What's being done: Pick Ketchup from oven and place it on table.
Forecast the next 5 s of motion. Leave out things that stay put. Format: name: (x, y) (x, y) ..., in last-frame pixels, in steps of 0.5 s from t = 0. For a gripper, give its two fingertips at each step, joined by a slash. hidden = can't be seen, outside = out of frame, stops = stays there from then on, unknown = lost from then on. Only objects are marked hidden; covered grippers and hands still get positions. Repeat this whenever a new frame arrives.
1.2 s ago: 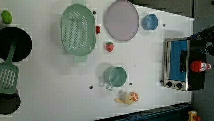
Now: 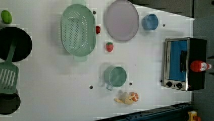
red ketchup bottle: (200, 66) (200, 66) (200, 66) (201, 66) (204, 58) (208, 45) (173, 53) (150, 62) (139, 63) (138, 60) (138, 60)
black robot gripper: (212, 58)/(210, 73) (211, 56)/(209, 71) (209, 57)/(207, 71) (205, 59)/(205, 72) (206, 58)/(205, 70) outside (169, 47)/(180, 58) (146, 57)/(156, 65) (136, 58)/(144, 67) (155, 45)/(163, 58) (182, 32)/(189, 48)

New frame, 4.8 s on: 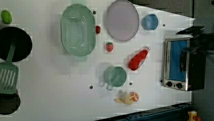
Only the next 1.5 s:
black robot gripper: (176, 34)/(184, 49) (192, 30)/(198, 46) (200, 39)/(209, 56) (193, 37)/(202, 54)

